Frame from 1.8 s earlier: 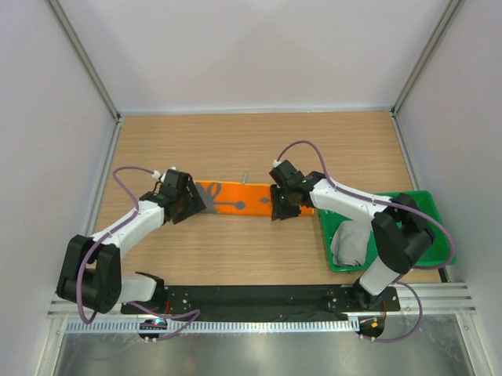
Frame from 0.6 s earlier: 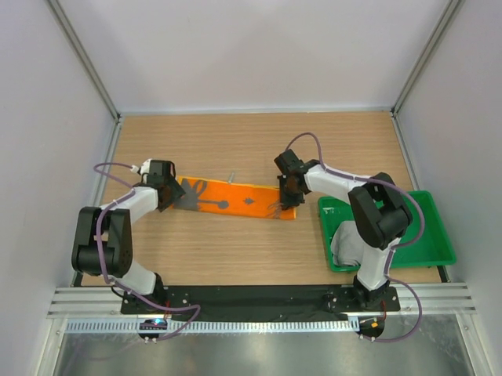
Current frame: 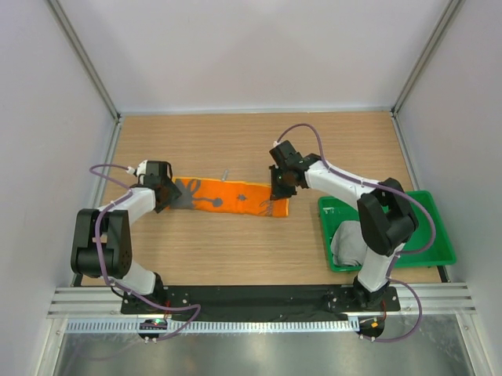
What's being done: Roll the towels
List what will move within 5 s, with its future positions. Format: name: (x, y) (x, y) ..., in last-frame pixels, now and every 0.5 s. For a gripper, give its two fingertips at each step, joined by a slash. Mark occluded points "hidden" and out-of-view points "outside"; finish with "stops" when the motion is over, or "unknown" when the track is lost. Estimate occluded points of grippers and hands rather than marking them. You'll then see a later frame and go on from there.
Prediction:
orange and grey patterned towel: (226, 197) (226, 197) (227, 197) (227, 197) (227, 197) (228, 197) (229, 197) (224, 197) (219, 197) (214, 197) (210, 197)
robot's left gripper: (164, 205)/(176, 196) (164, 205)/(175, 197) (164, 205)/(176, 197) (164, 198)/(182, 186) (155, 182)/(177, 170) (146, 195)/(170, 186) (146, 195)/(170, 186) (146, 195)/(170, 187) (142, 196)/(167, 187) (138, 197)/(163, 187) (136, 197)/(162, 187)
robot's right gripper: (272, 199)/(274, 199) (277, 211)/(278, 211) (286, 212)/(287, 212) (280, 199)/(295, 201) (284, 213)/(297, 217) (285, 211)/(292, 213) (298, 208)/(298, 208) (301, 179)/(301, 179) (233, 177)/(233, 177) (206, 182)/(206, 182) (190, 185)/(191, 185)

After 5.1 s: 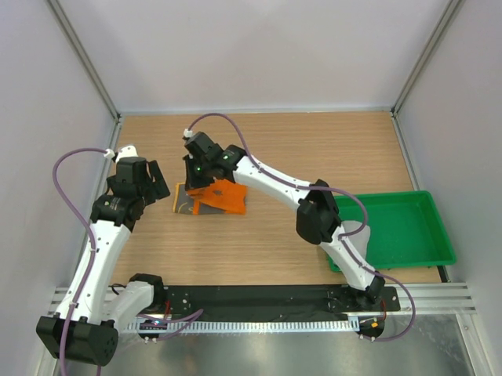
orange and grey patterned towel: (209, 197) (209, 197) (209, 197) (210, 199) (218, 205) (221, 208) stops
robot's left gripper: (136, 197)/(162, 187) (134, 197)/(160, 187) (151, 200)/(174, 191) (164, 198)/(186, 189) (183, 190)/(199, 185) (201, 193)/(212, 191) (197, 194)/(210, 192) (202, 193)/(204, 193) (193, 187)/(196, 186) (177, 184)/(191, 180) (190, 219)/(199, 215)
robot's right gripper: (187, 189)/(187, 189) (173, 204)/(195, 199) (228, 177)/(250, 178) (240, 203)/(248, 203) (251, 216)/(252, 216) (255, 221)/(256, 221) (256, 221)/(256, 221) (256, 221)/(256, 221) (258, 223)/(259, 223) (261, 220)/(265, 220) (252, 227)/(252, 227)

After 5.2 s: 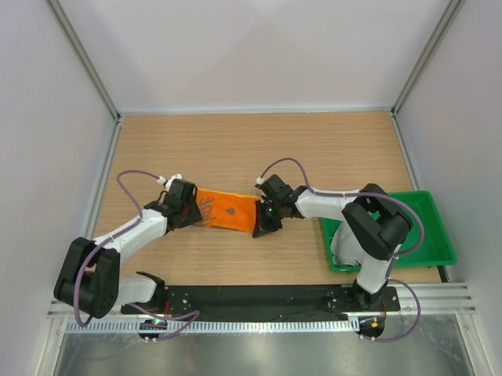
orange and grey patterned towel: (224, 210) (224, 210) (226, 212) (228, 216) (231, 219) stops
robot's left gripper: (191, 220)/(199, 216) (184, 224)/(193, 220) (184, 224)/(192, 220) (181, 216)/(189, 212) (175, 200)/(190, 193) (195, 196)/(211, 191) (227, 218)/(241, 216) (237, 232)/(249, 230) (236, 236)/(247, 234) (240, 225)/(253, 225) (258, 242)/(269, 247)
robot's right gripper: (255, 236)/(255, 236) (255, 237)/(255, 237) (245, 220)/(245, 220) (247, 231)/(247, 231) (249, 229)/(254, 230) (254, 214)/(255, 214) (267, 221)/(268, 221) (267, 223)/(267, 223) (269, 222)/(270, 222) (274, 202)/(282, 201) (292, 197)/(301, 198)

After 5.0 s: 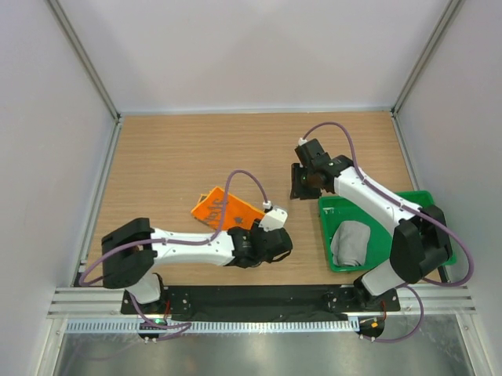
robot's left gripper: (258, 242)/(269, 247) (255, 244)/(264, 249) (258, 245)/(258, 245) (258, 249)/(258, 249) (258, 246)/(258, 246) (259, 243)/(259, 243) (261, 245)/(261, 245) (253, 243)/(253, 243) (239, 237)/(239, 237) stops
robot's right gripper: (292, 197)/(301, 198) (294, 200)/(303, 201) (288, 203)/(299, 204) (273, 220)/(291, 225) (268, 225)/(285, 231) (271, 226)/(274, 227) (270, 215)/(288, 220) (279, 199)/(300, 201) (273, 206)/(276, 206) (252, 221)/(252, 221) (252, 218)/(253, 218)

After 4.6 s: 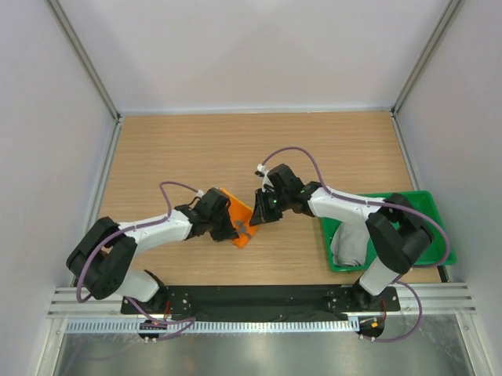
robot's left gripper: (237, 236)/(237, 236) (237, 236)/(237, 236) (229, 237)/(233, 235) (213, 235)/(218, 234) (236, 222)/(243, 224) (242, 227)/(250, 230) (231, 234)/(242, 238) (233, 240)/(244, 245) (237, 243)/(248, 247) (239, 242)/(250, 246) (243, 241)/(253, 243)
robot's right gripper: (251, 224)/(251, 224) (256, 213)/(256, 213) (255, 214)/(255, 214) (255, 215)/(255, 215) (255, 215)/(255, 215) (255, 215)/(255, 215) (255, 215)/(255, 215) (253, 212)/(253, 212) (253, 212)/(253, 212) (272, 187)/(290, 190) (266, 224)/(279, 228)

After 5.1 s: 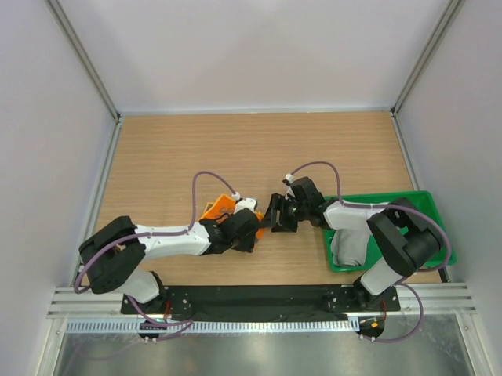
orange and grey patterned towel: (231, 222) (232, 222) (232, 222) (232, 222) (232, 222) (232, 222) (232, 223) (233, 224) (240, 227) (236, 229) (227, 228)
robot's left gripper: (244, 242)/(254, 244) (243, 243)/(253, 245) (244, 232)/(257, 237) (245, 239)/(255, 245) (245, 238)/(257, 245) (247, 240)/(258, 247) (248, 242)/(257, 247) (253, 244)/(255, 246) (259, 247)/(261, 248) (253, 242)/(254, 242) (243, 239)/(244, 238)
robot's right gripper: (260, 226)/(272, 229) (257, 229)/(261, 230) (257, 224)/(260, 224) (258, 227)/(261, 227) (257, 227)/(261, 227) (257, 227)/(260, 227) (258, 228)/(261, 228) (258, 227)/(263, 227) (270, 196)/(286, 199) (269, 210)/(282, 213) (256, 222)/(266, 225)

